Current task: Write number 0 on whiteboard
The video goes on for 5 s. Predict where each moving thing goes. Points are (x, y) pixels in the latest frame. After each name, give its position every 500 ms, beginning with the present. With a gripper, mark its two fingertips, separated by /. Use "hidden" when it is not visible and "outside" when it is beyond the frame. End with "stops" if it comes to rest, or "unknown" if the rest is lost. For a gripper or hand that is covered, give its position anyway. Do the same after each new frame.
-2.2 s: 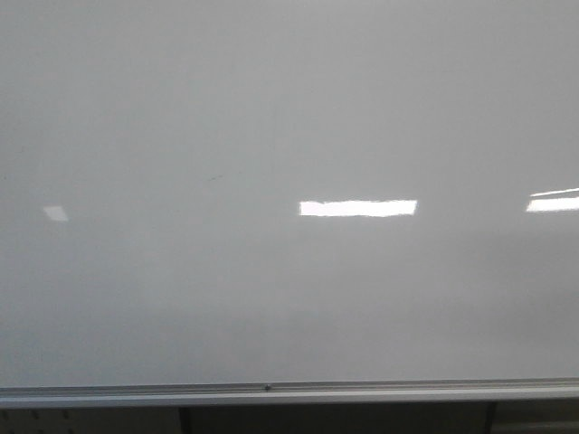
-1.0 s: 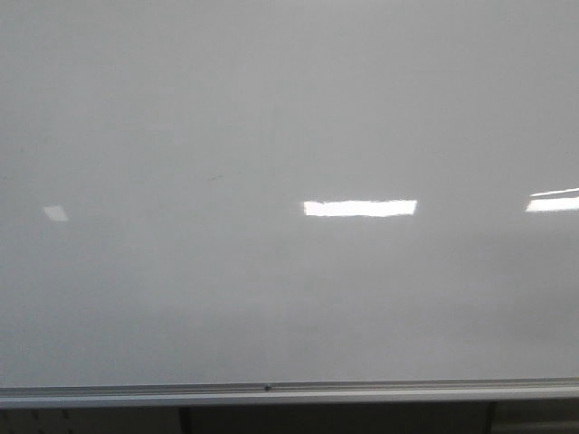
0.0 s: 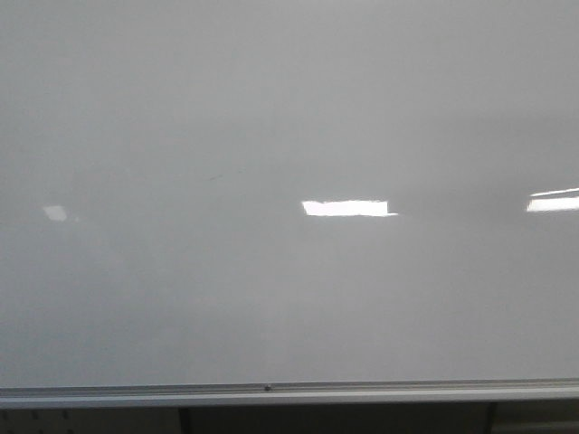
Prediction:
taped whiteboard marker: hidden hidden hidden hidden hidden hidden hidden (159, 142) (168, 148) (175, 152) (175, 152)
left gripper: outside outside outside outside outside outside outside (147, 222)/(138, 208) (156, 234)/(146, 218) (162, 243)/(153, 227) (163, 243)/(153, 227)
right gripper: outside outside outside outside outside outside outside outside (565, 0)/(545, 42) (379, 0)/(393, 55) (208, 31)/(252, 80)

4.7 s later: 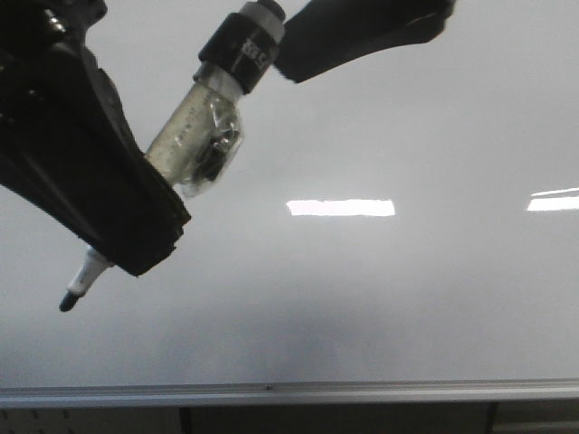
taped whiteboard marker: (175, 152) (175, 152) (175, 153) (208, 190) (416, 123) (460, 40) (427, 0) (418, 1) (414, 27) (430, 43) (463, 13)
left gripper: (163, 243)/(153, 227) (163, 243)/(153, 227) (161, 244)/(151, 228) (179, 228)/(163, 212) (185, 223)/(168, 207) stops
right gripper: (244, 0)/(284, 63) (181, 54)/(228, 92) (185, 63)/(219, 90) (211, 95)/(240, 110) (402, 63)/(425, 66) outside outside outside outside (410, 7)/(432, 3) outside

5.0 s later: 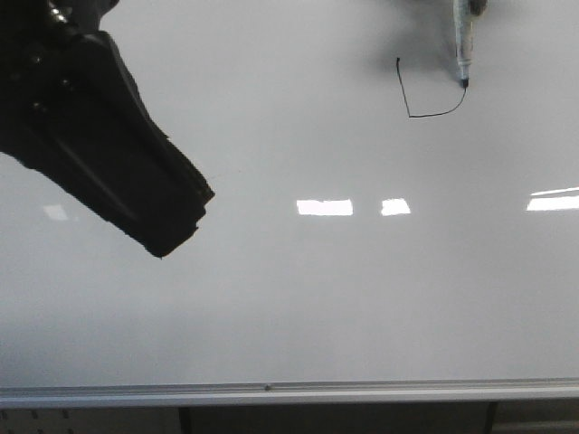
taped whiteboard marker: (464, 13) (431, 7) (399, 2) (373, 0) (462, 53) (333, 30) (282, 20) (270, 20) (243, 87) (85, 125) hidden
left gripper: (186, 223)/(169, 207) (186, 223)/(169, 207) (186, 223)/(169, 207) (195, 215)/(178, 199) (262, 132)/(235, 165) (309, 45)/(282, 122) (307, 49)/(288, 110) (296, 75)/(285, 107) (253, 150)/(243, 149) (92, 166)/(80, 165) outside
right gripper: outside outside outside outside (484, 0)/(463, 2) outside outside outside outside (561, 4)/(570, 25) outside

